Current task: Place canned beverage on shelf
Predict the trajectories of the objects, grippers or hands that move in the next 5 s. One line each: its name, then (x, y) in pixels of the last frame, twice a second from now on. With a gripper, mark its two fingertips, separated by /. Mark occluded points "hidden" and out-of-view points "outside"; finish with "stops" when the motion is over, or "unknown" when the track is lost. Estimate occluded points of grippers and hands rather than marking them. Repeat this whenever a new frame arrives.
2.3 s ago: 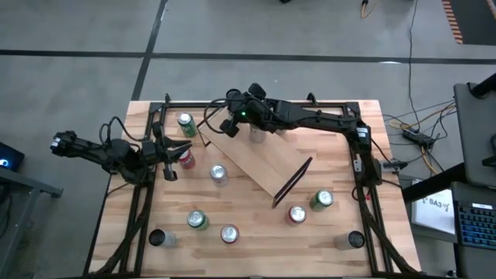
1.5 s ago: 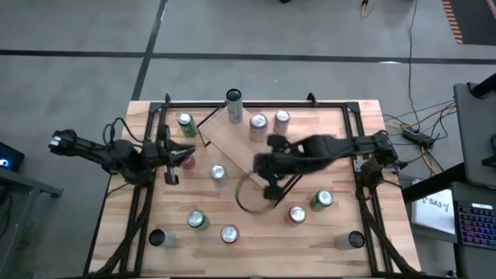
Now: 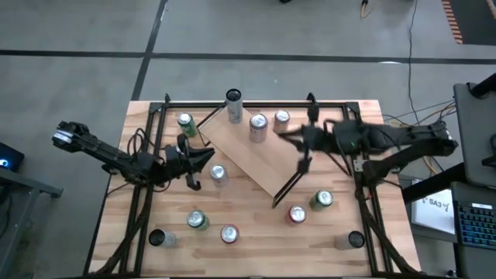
robot's left gripper: (214, 149)/(214, 151) (216, 149)/(216, 151) (216, 149)/(216, 151) (216, 149)/(216, 151) (216, 150)/(216, 151) (216, 150)/(216, 151) (216, 149)/(216, 151) (216, 149)/(216, 151) (216, 149)/(216, 151) (201, 135)/(202, 137) (205, 138)/(205, 139)
robot's right gripper: (275, 131)/(275, 131) (259, 89)/(259, 89) (253, 82)/(253, 82) (242, 90)/(242, 90) (239, 95)/(239, 95) (237, 98)/(237, 98) (229, 98)/(229, 98) (233, 100)/(233, 100) (232, 96)/(232, 96) (224, 96)/(224, 96) (226, 100)/(226, 100)

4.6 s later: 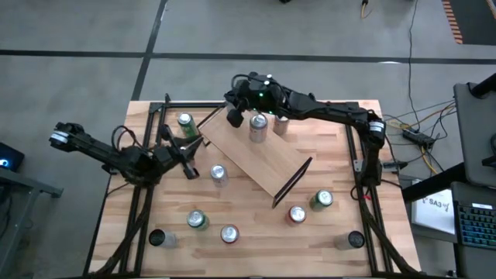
robot's left gripper: (202, 136)/(203, 137) (205, 138)/(205, 139) (205, 139)/(205, 139) (205, 139)/(205, 139) (205, 139)/(205, 139) (205, 139)/(205, 139) (206, 142)/(206, 142) (207, 147)/(207, 148) stops
robot's right gripper: (225, 96)/(225, 96) (227, 100)/(227, 100) (226, 98)/(226, 98) (242, 81)/(242, 81) (239, 92)/(239, 92) (239, 94)/(239, 94) (248, 98)/(248, 98) (255, 140)/(255, 140) (233, 142)/(233, 142) (239, 96)/(239, 96) (241, 88)/(241, 88)

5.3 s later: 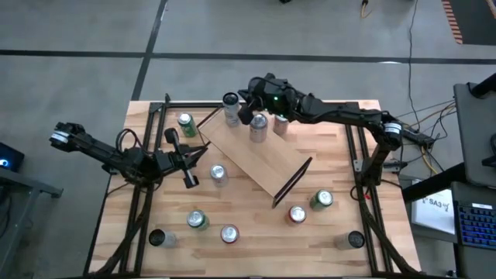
robot's left gripper: (207, 147)/(207, 147) (207, 147)/(207, 147) (207, 147)/(207, 147) (207, 147)/(207, 147) (207, 147)/(207, 147) (211, 157)/(211, 157) (239, 186)/(239, 187) (235, 215)/(234, 215) (226, 236)/(225, 236) (227, 224)/(226, 237) (231, 221)/(229, 245)
robot's right gripper: (239, 92)/(239, 92) (236, 97)/(236, 97) (239, 92)/(239, 92) (233, 96)/(233, 96) (238, 92)/(238, 92) (254, 137)/(254, 137) (288, 195)/(288, 195) (306, 226)/(306, 226) (304, 233)/(304, 233) stops

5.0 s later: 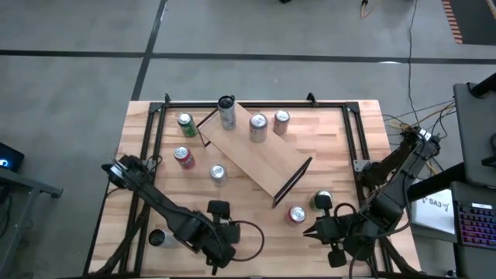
red soda can: hidden hidden hidden hidden hidden hidden (246, 215) (249, 197) (251, 174) (251, 159) (250, 156)
robot's left gripper: (231, 221)/(229, 245) (231, 223)/(230, 247) (232, 222)/(231, 245) (237, 224)/(236, 247) (240, 229)/(239, 245) (246, 225)/(244, 242) (249, 204)/(247, 220) (251, 188)/(255, 206) (255, 159)/(262, 174) (253, 144)/(262, 155) (253, 146)/(263, 156)
robot's right gripper: (304, 234)/(304, 234) (304, 234)/(304, 234) (304, 234)/(304, 234) (305, 237)/(305, 237) (305, 238)/(305, 238) (301, 232)/(301, 232) (288, 212)/(288, 212) (280, 212)/(280, 212) (279, 209)/(279, 209) (283, 206)/(283, 206) (284, 205)/(284, 205)

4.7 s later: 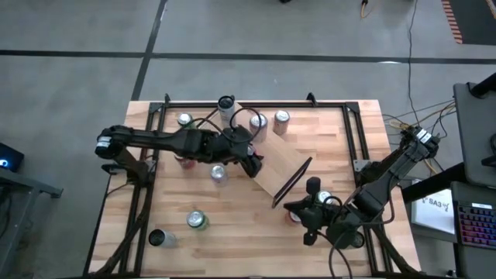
robot's left gripper: (253, 146)/(262, 156) (251, 144)/(261, 155) (249, 143)/(258, 155) (249, 146)/(259, 157) (248, 144)/(260, 159) (248, 133)/(259, 150) (246, 161)/(251, 176) (242, 196)/(242, 197) (238, 183)/(238, 183) (237, 167)/(237, 167) (238, 160)/(238, 160)
robot's right gripper: (284, 205)/(284, 205) (284, 205)/(284, 205) (284, 205)/(284, 205) (284, 205)/(284, 205) (284, 205)/(284, 205) (284, 205)/(284, 205) (283, 204)/(283, 204) (279, 197)/(279, 197) (277, 192)/(277, 192) (272, 173)/(272, 173) (272, 171)/(272, 171)

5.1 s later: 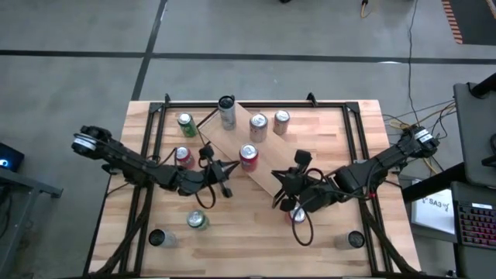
red soda can: (249, 157) (251, 156) (253, 155) (255, 154) (256, 153) (257, 153) (257, 152) (257, 151) (257, 150) (261, 149) (268, 146)
robot's left gripper: (239, 162)/(239, 162) (243, 162)/(243, 162) (246, 161)/(246, 161) (247, 160)/(247, 160) (248, 159)/(248, 159) (249, 158)/(249, 158) (250, 159)/(250, 159) (250, 157)/(250, 157) (246, 152)/(246, 152) (252, 154)/(252, 154) (261, 155)/(261, 155)

